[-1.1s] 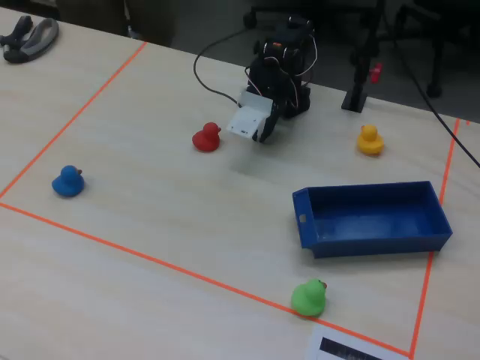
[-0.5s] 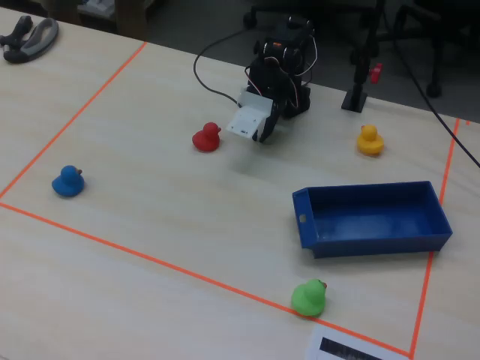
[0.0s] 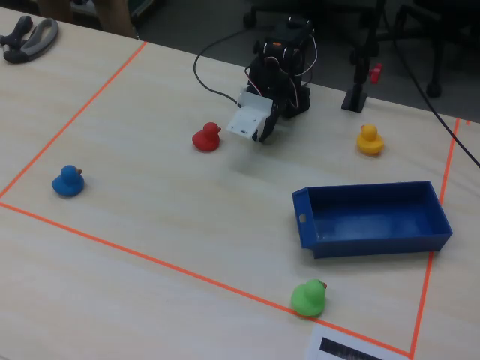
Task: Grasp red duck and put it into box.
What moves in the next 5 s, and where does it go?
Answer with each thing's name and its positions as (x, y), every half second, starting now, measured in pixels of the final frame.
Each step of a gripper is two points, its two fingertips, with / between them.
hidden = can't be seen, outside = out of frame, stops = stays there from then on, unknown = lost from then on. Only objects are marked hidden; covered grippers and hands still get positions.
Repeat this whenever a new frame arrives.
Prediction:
red rubber duck: (207, 138) (207, 138) (207, 138) (207, 138) (207, 138) (207, 138) (207, 138) (207, 138) (210, 134) (216, 124) (223, 114)
black robot gripper: (254, 140)/(260, 142) (256, 141)/(262, 143) (244, 133)/(251, 135) (224, 125)/(233, 131) (205, 121)/(217, 132) (187, 117)/(200, 134) (187, 121)/(201, 138) (186, 126)/(200, 143) (193, 128)/(207, 144) (205, 121)/(216, 136) (217, 115)/(225, 128)

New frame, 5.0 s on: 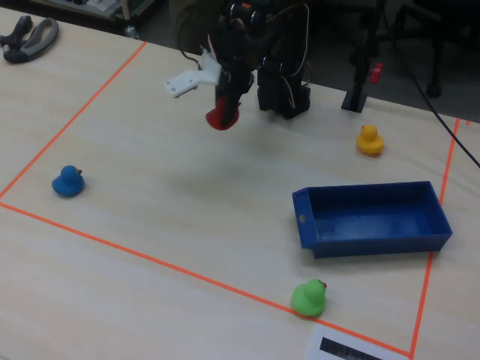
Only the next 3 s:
red rubber duck: (223, 114) (283, 142) (343, 170) (364, 197) (363, 208) stops
black robot gripper: (217, 115)/(225, 128) (275, 144)/(288, 154) (334, 173)/(351, 181) (348, 188)/(377, 192) (324, 180)/(353, 182) (293, 163)/(312, 164) (263, 145)/(271, 147)

